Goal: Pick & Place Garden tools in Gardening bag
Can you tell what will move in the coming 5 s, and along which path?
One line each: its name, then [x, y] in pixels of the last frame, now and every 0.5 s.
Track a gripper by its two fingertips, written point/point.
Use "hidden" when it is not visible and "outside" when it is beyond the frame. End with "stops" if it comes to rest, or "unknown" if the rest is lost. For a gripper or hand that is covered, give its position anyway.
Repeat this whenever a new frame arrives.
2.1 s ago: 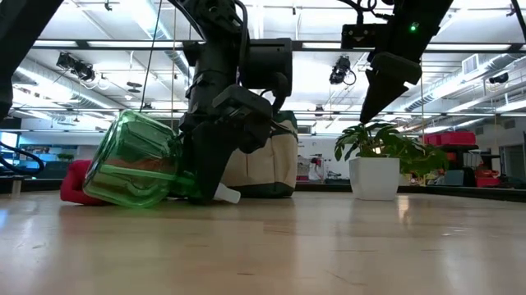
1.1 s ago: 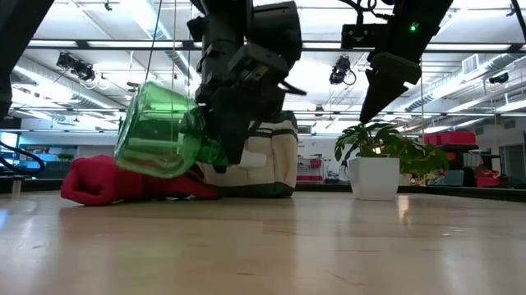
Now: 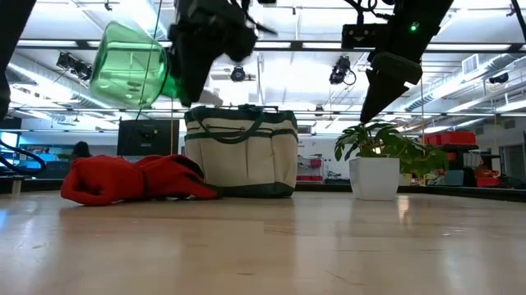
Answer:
green spray bottle: [143, 70] [181, 45] [203, 57] [213, 72] [225, 77] [237, 82] [242, 95] [245, 111] [235, 113] [224, 106] [215, 101]
robot's left gripper: [186, 107]/[192, 103] [215, 51]/[223, 47] [231, 58]/[237, 57] [242, 72]/[248, 70] [254, 73]/[260, 69] [265, 75]/[270, 70] [267, 89]/[271, 84] [264, 104]/[269, 100] [255, 106]/[259, 101] [237, 86]/[240, 81] [227, 86]/[229, 81]
robot's right gripper: [362, 121]/[363, 117] [361, 121]/[362, 117] [361, 121]/[362, 117] [361, 121]/[362, 117] [360, 120]/[362, 117] [357, 119]/[359, 116] [355, 119]/[358, 116] [354, 118]/[357, 115] [354, 118]/[357, 115] [346, 114]/[350, 112] [343, 112]/[347, 110]

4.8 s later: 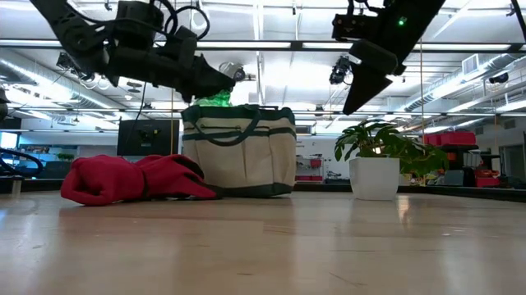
robot's left gripper: [233, 88]/[235, 83] [225, 83]/[227, 78] [228, 92]/[230, 87] [230, 92]/[232, 86] [230, 91]/[232, 83] [220, 74]/[218, 62] [180, 55]/[171, 39] [108, 38]/[88, 11] [34, 43]/[6, 6] outside outside
robot's right gripper: [345, 113]/[349, 111] [340, 111]/[345, 109] [337, 108]/[342, 107] [337, 108]/[341, 106] [337, 108]/[341, 106] [335, 107]/[340, 106] [335, 107]/[340, 106] [331, 105]/[336, 104] stops

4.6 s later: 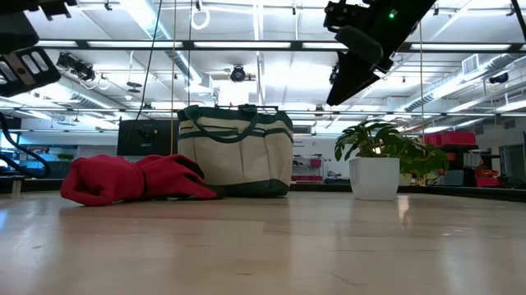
wooden-handled hand rake: hidden hidden hidden hidden hidden hidden hidden hidden [2, 200] [15, 177] [67, 98]
robot's left gripper: outside outside outside outside outside outside outside outside outside outside [77, 107]/[69, 107]

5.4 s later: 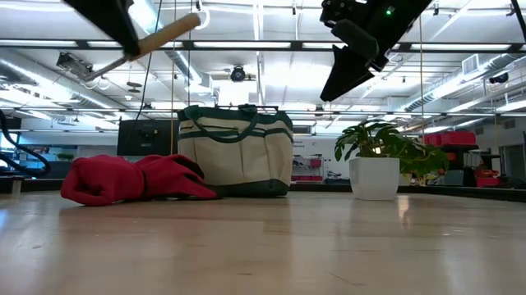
wooden-handled hand rake: [129, 52] [162, 35] [191, 35] [209, 46] [223, 71] [227, 92] [219, 107] [211, 117] [214, 120] [221, 125] [221, 124]
robot's left gripper: [141, 57]/[139, 56] [173, 23]/[172, 22] [200, 27]/[200, 25] [217, 43]/[218, 41] [228, 67]/[229, 65] [236, 91]/[237, 89] [226, 109]/[227, 107] [216, 122]/[216, 120] [217, 121]/[216, 117] [223, 111]/[223, 107] [216, 123]/[217, 119]
robot's right gripper: [322, 99]/[327, 99] [321, 98]/[326, 98] [320, 97]/[325, 97] [317, 94]/[322, 94] [316, 94]/[321, 94] [315, 93]/[320, 93] stops

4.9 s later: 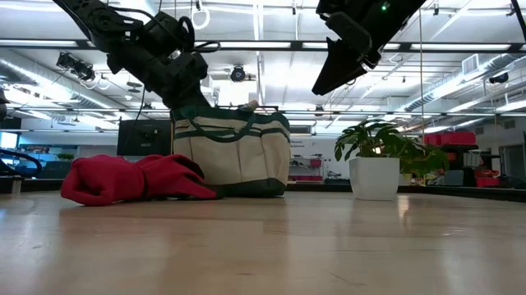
robot's left gripper: [217, 122]/[218, 117] [222, 117]/[222, 112] [231, 106]/[232, 102] [231, 103]/[231, 97] [233, 96]/[233, 91] [204, 78]/[203, 71] [143, 117]/[143, 112] [131, 130]/[133, 126] [123, 155]/[125, 152] [122, 169]/[124, 167] [134, 166]/[136, 163]
robot's right gripper: [314, 92]/[319, 93] [312, 90]/[317, 91] [310, 89]/[316, 90] [273, 89]/[280, 89] [264, 98]/[269, 98] [267, 102]/[272, 104] [267, 98]/[271, 101] stops

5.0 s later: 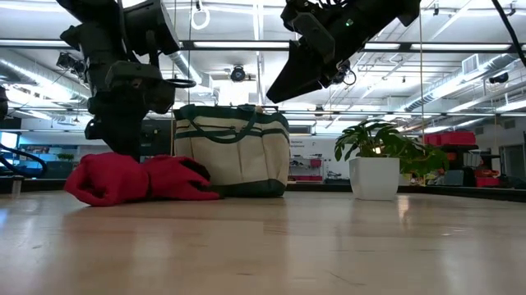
red gardening gloves: [141, 179] [140, 181] [144, 171] [137, 179] [137, 179] [137, 179] [137, 179] [137, 180] [139, 180] [139, 179] [113, 160]
robot's left gripper: [134, 166]/[136, 163] [130, 177]/[130, 177] [141, 144]/[141, 144] [140, 128]/[140, 128] [124, 141]/[129, 137] [121, 147]/[132, 139] [124, 161]/[136, 152] [124, 178]/[137, 172] [125, 202]/[137, 202] [125, 204]/[127, 204] [110, 174]/[110, 173]

